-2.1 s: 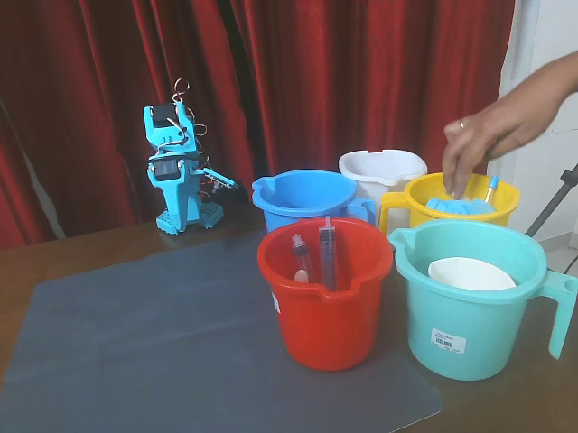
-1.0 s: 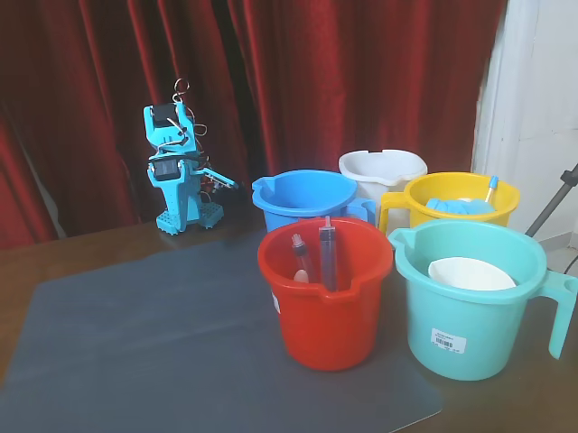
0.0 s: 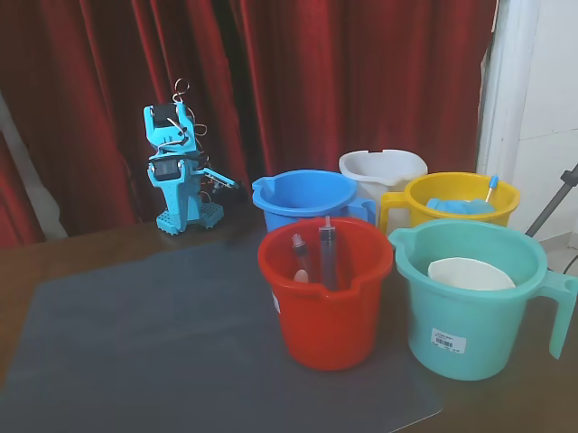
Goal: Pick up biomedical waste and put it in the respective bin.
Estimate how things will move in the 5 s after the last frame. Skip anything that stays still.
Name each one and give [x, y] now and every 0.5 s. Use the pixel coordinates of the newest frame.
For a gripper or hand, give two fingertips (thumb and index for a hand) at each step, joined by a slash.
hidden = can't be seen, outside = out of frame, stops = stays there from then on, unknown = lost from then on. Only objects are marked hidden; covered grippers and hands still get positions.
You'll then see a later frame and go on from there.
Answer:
clear capped needle: hidden hidden hidden hidden hidden hidden hidden hidden [237, 157] [194, 303] [191, 327]
human hand: outside outside [472, 166]/[453, 172] [467, 149]/[453, 157] outside outside [386, 153]/[375, 159] [331, 166]/[315, 168] [239, 159]/[230, 158] [181, 297]/[205, 298] [150, 98]/[120, 88]

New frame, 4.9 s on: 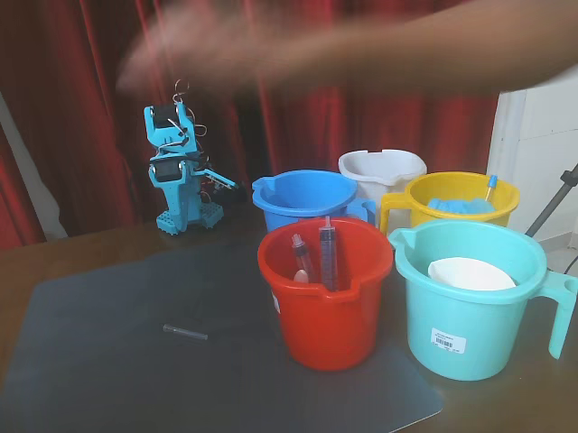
clear capped needle: [185, 332] [212, 308] [265, 287] hidden hidden hidden hidden hidden hidden hidden hidden
clear capped needle: hidden hidden hidden hidden hidden [370, 158] hidden hidden [162, 330] [182, 324] [191, 320]
human hand: [150, 98]/[120, 88] outside outside [374, 122]/[367, 136] [379, 184]/[368, 191] [372, 174]/[360, 177] [290, 192]/[282, 197] [216, 268]/[207, 272] [193, 300]/[179, 298] [194, 310]/[178, 313] [198, 307]/[175, 314]
gripper: [185, 232]/[185, 232] [177, 217]/[177, 217] [178, 242]/[178, 242] [177, 245]/[177, 245] [177, 244]/[177, 244] [177, 244]/[177, 244] [166, 247]/[166, 247] [157, 261]/[157, 261] [161, 261]/[161, 261] [148, 278]/[145, 279] [142, 291]/[138, 292]

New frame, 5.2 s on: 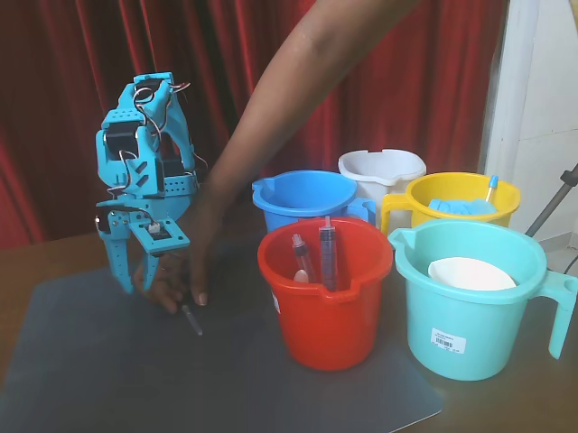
clear capped needle: [191, 319] [191, 319] [191, 319] [191, 319] [193, 319] [186, 271] [237, 177] hidden hidden hidden hidden
gripper: [143, 292]/[133, 294] [179, 287]/[146, 295] [198, 316]/[169, 330] [201, 338]/[172, 353] [203, 337]/[201, 338] [194, 304]/[191, 305] [222, 178]/[219, 179] [339, 112]/[337, 113] [395, 135]/[394, 136] [397, 137]/[386, 149] [294, 48]/[293, 48]

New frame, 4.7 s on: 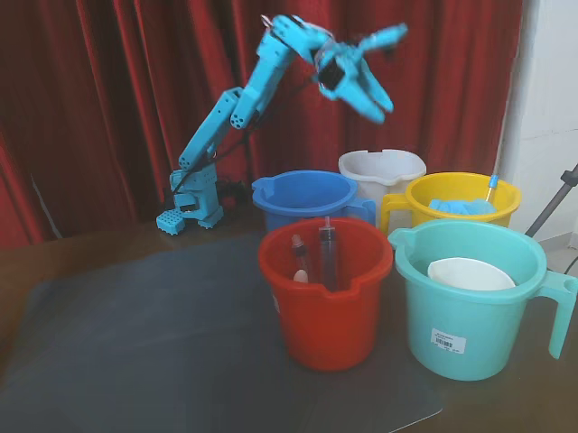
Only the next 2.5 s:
gripper: [394, 108]/[386, 118] [198, 76]/[198, 76] [173, 189]/[173, 189] [183, 231]/[183, 231] stops

